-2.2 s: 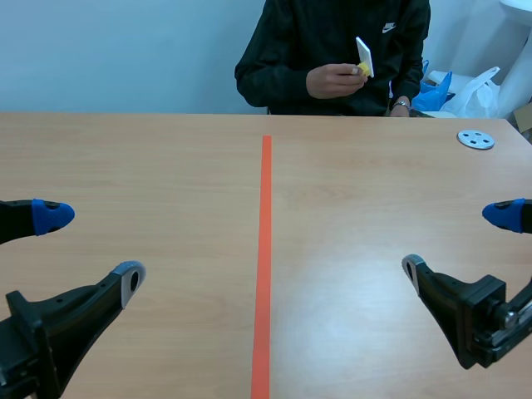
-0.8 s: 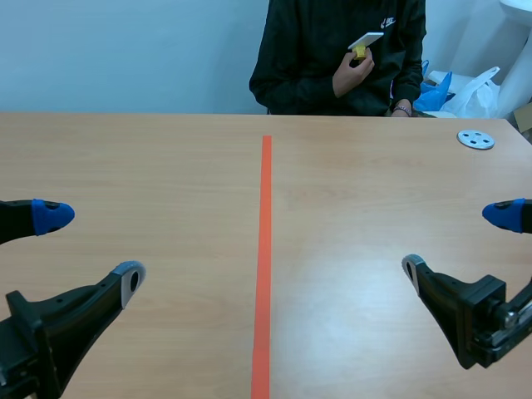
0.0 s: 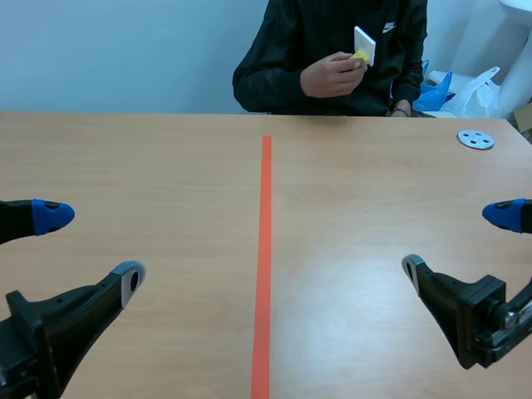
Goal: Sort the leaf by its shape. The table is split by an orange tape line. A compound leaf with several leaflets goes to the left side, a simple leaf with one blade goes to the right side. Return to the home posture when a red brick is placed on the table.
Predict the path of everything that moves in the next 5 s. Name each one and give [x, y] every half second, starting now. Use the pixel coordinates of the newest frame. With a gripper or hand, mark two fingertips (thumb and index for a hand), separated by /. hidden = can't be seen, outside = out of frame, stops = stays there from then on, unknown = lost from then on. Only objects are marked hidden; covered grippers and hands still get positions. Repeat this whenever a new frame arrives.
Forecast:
white tile with round leaf: [364, 47] [263, 229] [261, 254] [260, 269] [260, 269] [260, 269] [260, 269] [260, 269] [260, 269] [260, 269] [267, 275]
hand on the left: [352, 55]/[364, 62] [248, 226]/[273, 218] [282, 197]/[303, 194] [326, 148]/[343, 145] [362, 124]/[374, 126] [387, 110]/[396, 114] [391, 110]/[399, 114] stops
hand on the right: [391, 123]/[397, 131] [391, 124]/[397, 131] [391, 124]/[397, 131] [391, 124]/[397, 131] [381, 114]/[385, 123] [379, 110]/[381, 118] [384, 111]/[385, 118] stops
robot's left gripper: [69, 218]/[132, 263] [69, 218]/[132, 263] [69, 218]/[132, 263] [69, 218]/[132, 263] [81, 245]/[138, 303] [118, 261]/[164, 318] [171, 259]/[210, 310] [214, 261]/[251, 307] [232, 256]/[269, 303] [244, 251]/[279, 288] [265, 273]/[284, 298]

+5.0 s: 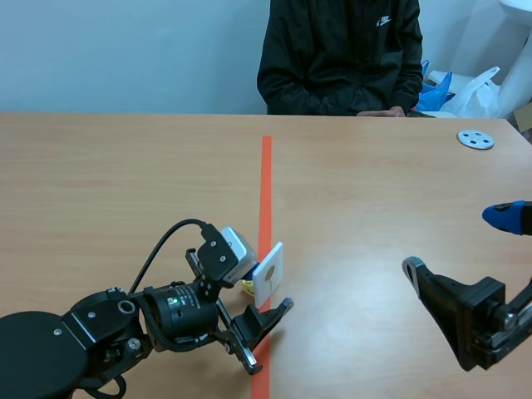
white tile with round leaf: [267, 275] [269, 274] [269, 268] [220, 217] [93, 149] [42, 186] [36, 203] [36, 212] [39, 221] stops
hand on the right: [385, 112]/[387, 119] [385, 112]/[387, 119] [386, 112]/[387, 119] [386, 112]/[387, 119] [386, 112]/[387, 119] [386, 112]/[387, 119] [386, 112]/[387, 119] [386, 112]/[387, 119] [386, 112]/[387, 119] [392, 107]/[395, 112] [425, 78]/[433, 80]
robot's left gripper: [265, 273]/[284, 298] [262, 265]/[282, 286] [273, 277]/[273, 277] [244, 205]/[244, 205] [89, 144]/[89, 144] [41, 190]/[41, 190] [32, 207]/[33, 207] [36, 210]/[37, 210] [31, 211]/[42, 209] outside/[49, 177] [78, 155]/[135, 184]

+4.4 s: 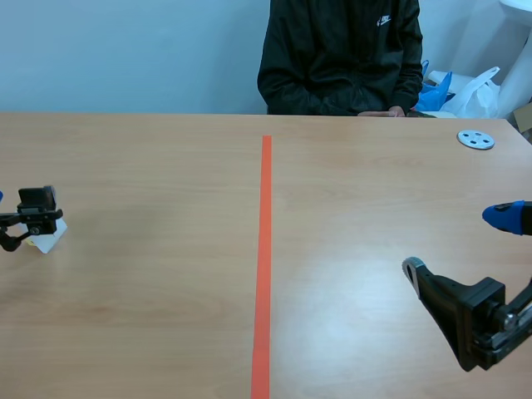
tall white tile with narrow leaf: hidden hidden hidden hidden hidden hidden [415, 52] [385, 54] [343, 57] [260, 200] [261, 248]
hand on the left: [393, 112]/[398, 116] [396, 111]/[401, 115] [398, 110]/[403, 114] [401, 112]/[405, 116] [403, 113]/[405, 117] [404, 114]/[406, 117] [399, 83]/[410, 87] [373, 72]/[384, 76] [336, 80]/[343, 92] [246, 226]/[281, 214] [248, 264]/[281, 273]
hand on the right: [386, 112]/[387, 119] [419, 84]/[426, 87] [451, 56]/[464, 55] outside outside [441, 115]/[447, 112] [433, 49]/[438, 55] [420, 55]/[425, 63] [423, 111]/[431, 117] outside outside
robot's left gripper: outside/[43, 187] [58, 152]/[116, 175] [121, 192]/[180, 241] [124, 229]/[186, 275] stops

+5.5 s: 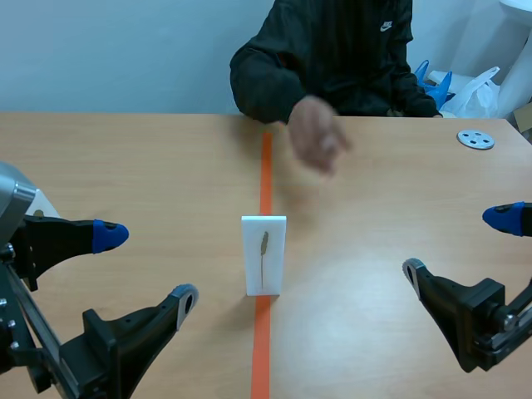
tall white tile with narrow leaf: [263, 255] [263, 255] [263, 255] [263, 255] [263, 255] [263, 255] [264, 255] [254, 252] [201, 238] [149, 225] [87, 215]
hand on the left: [331, 153]/[349, 147] [365, 131]/[376, 131] [393, 114]/[398, 118] stops
robot's left gripper: [125, 238]/[186, 286] [123, 235]/[178, 279] [174, 258]/[217, 303] [216, 263]/[254, 309] [246, 247]/[284, 294] [250, 242]/[285, 286] [258, 244]/[282, 273] [269, 257]/[270, 259] [273, 251]/[273, 251] [197, 208]/[197, 208] [85, 210]/[85, 210]

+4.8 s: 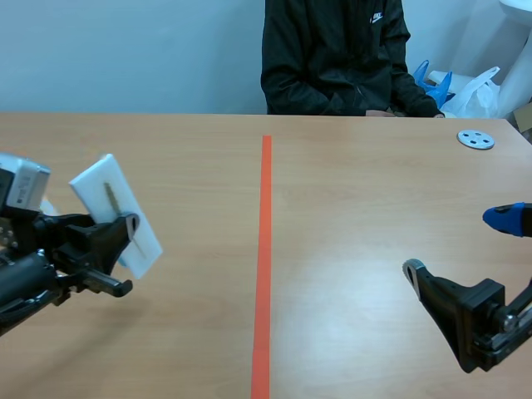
tall white tile with narrow leaf: [117, 216] [41, 214] [23, 227] [14, 236] stops
hand on the left: [394, 115]/[398, 118] [394, 115]/[398, 118] [394, 114]/[398, 118] [393, 114]/[397, 118] [390, 115]/[396, 119] [389, 115]/[395, 119] [389, 115]/[395, 119] [389, 115]/[395, 119] [384, 112]/[390, 117] [361, 99]/[367, 107] [338, 85]/[344, 96]
hand on the right: outside outside outside [453, 117]/[464, 124] outside outside [428, 114]/[438, 117] [425, 107]/[433, 113] [423, 102]/[429, 111] [423, 111]/[430, 119] [422, 120]/[430, 126]
robot's left gripper: [129, 217]/[129, 217] [45, 213]/[46, 213] [23, 220]/[24, 220] [10, 229]/[11, 229] [15, 232]/[17, 232] [12, 239]/[19, 237] outside/[28, 223] outside/[23, 149] [24, 145]/[102, 175] [99, 224]/[164, 260] [98, 236]/[169, 270]

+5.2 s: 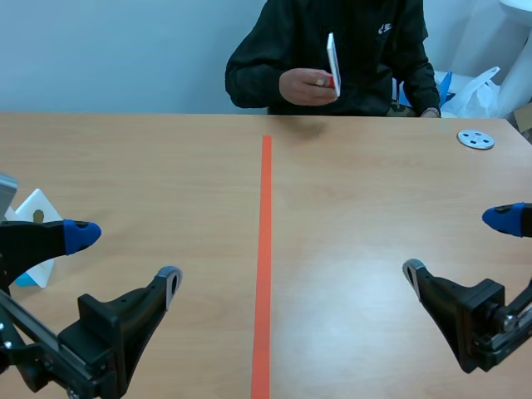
white tile with fern leaf: [333, 65] [297, 174] [269, 261] [269, 261] [269, 261] [269, 261] [269, 261] [269, 263] [269, 264] [268, 267] [268, 269]
hand on the left: [328, 80]/[335, 92] [287, 182]/[299, 190] [274, 240]/[288, 244] [374, 121]/[377, 129] [384, 116]/[389, 119] outside outside outside outside outside outside
hand on the right: [422, 123]/[431, 129] outside outside [449, 95]/[446, 106] [446, 64]/[453, 57] outside outside outside outside outside outside
robot's right gripper: [413, 265]/[487, 219] [413, 265]/[487, 219] [413, 265]/[487, 219] [413, 265]/[487, 220] [374, 271]/[434, 226] [313, 286]/[357, 236] [254, 301]/[294, 247] [245, 299]/[280, 250] [255, 282]/[270, 262] [259, 277]/[266, 267] [264, 272]/[267, 269]

